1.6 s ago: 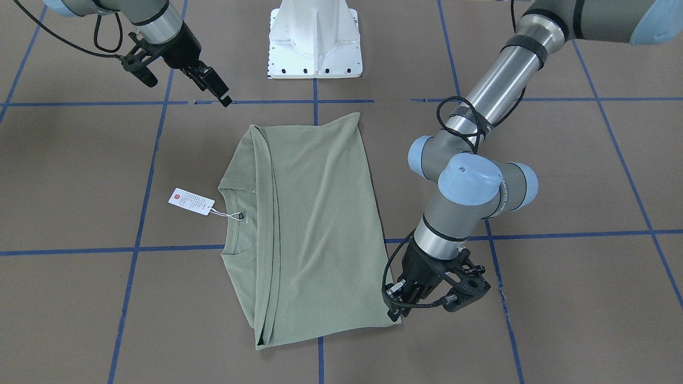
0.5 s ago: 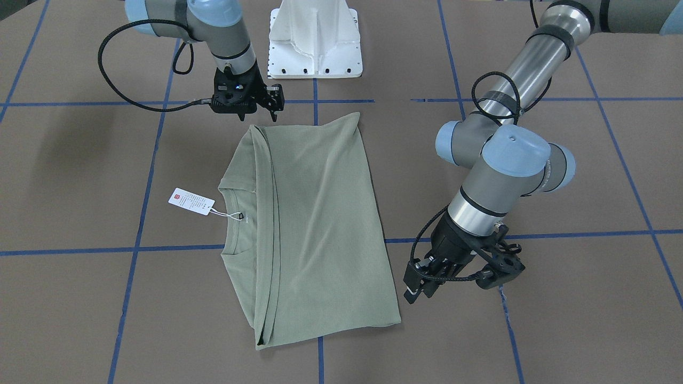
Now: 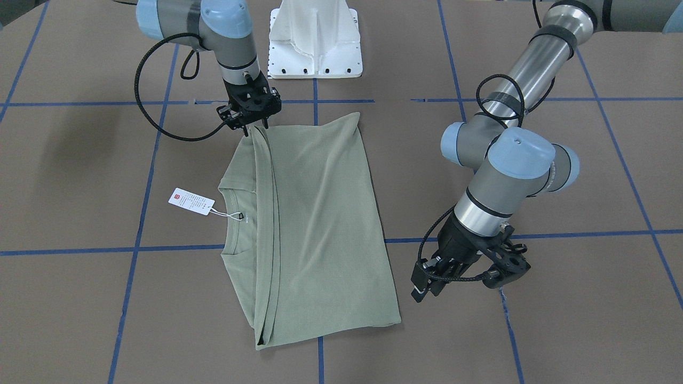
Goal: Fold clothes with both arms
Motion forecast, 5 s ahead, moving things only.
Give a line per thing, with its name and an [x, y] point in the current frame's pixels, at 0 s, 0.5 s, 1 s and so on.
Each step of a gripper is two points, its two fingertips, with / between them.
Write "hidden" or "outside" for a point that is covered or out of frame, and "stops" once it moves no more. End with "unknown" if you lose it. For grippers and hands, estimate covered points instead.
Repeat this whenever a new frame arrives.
robot's right gripper: [267, 126]/[246, 135] [266, 132]/[255, 137] [261, 136]/[260, 136] [240, 136]/[240, 136] [234, 126]/[223, 130] [253, 120]/[220, 128] [265, 129]/[234, 119] [264, 139]/[240, 123] [262, 142]/[240, 126] [256, 141]/[245, 133] [255, 136]/[251, 134]

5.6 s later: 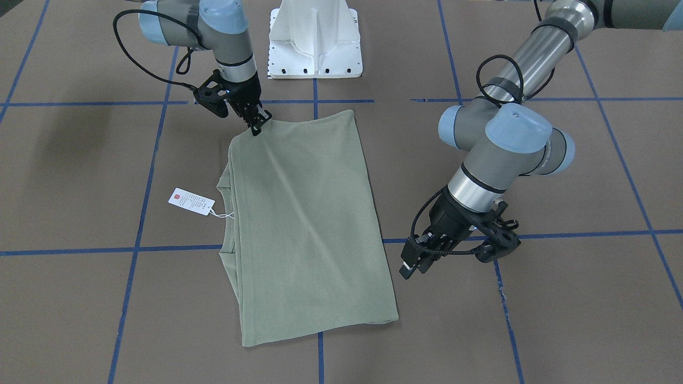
green T-shirt with tag: [305, 227] [303, 222] [302, 217] [300, 211] [300, 211] [300, 211] [298, 205] [295, 202] [295, 214] [295, 224] [295, 227]
robot's left gripper: [419, 273]/[403, 278] [384, 197]/[371, 201] [371, 132]/[359, 136] [358, 105]/[346, 110] [355, 104]/[344, 109] [352, 109]/[342, 112] [344, 106]/[343, 106] [339, 73]/[338, 73] [349, 125]/[348, 126] [363, 192]/[362, 193] [383, 252]/[376, 254]
robot's right gripper: [257, 134]/[255, 133] [262, 121]/[260, 120] [257, 116]/[255, 114] [255, 114]/[254, 113] [255, 114]/[254, 113] [255, 114]/[254, 112] [256, 113]/[254, 111] [240, 94]/[238, 92] [247, 137]/[245, 136] [246, 194]/[244, 192] [253, 244]/[247, 240]

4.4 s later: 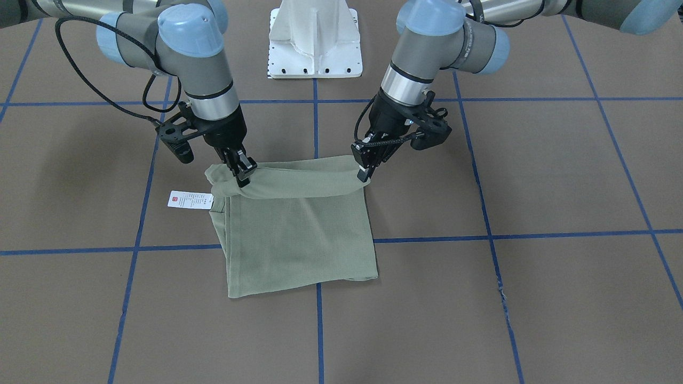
robot's left gripper: [362, 179]/[361, 179] [374, 236]/[373, 236] [416, 293]/[396, 299] [447, 285]/[425, 289] [523, 244]/[500, 241] [646, 212]/[620, 205] outside outside outside outside outside
robot's right gripper: [245, 183]/[243, 182] [252, 229]/[250, 227] [235, 290]/[208, 282] [172, 309]/[130, 300] [75, 294]/[34, 286] outside outside outside outside stops

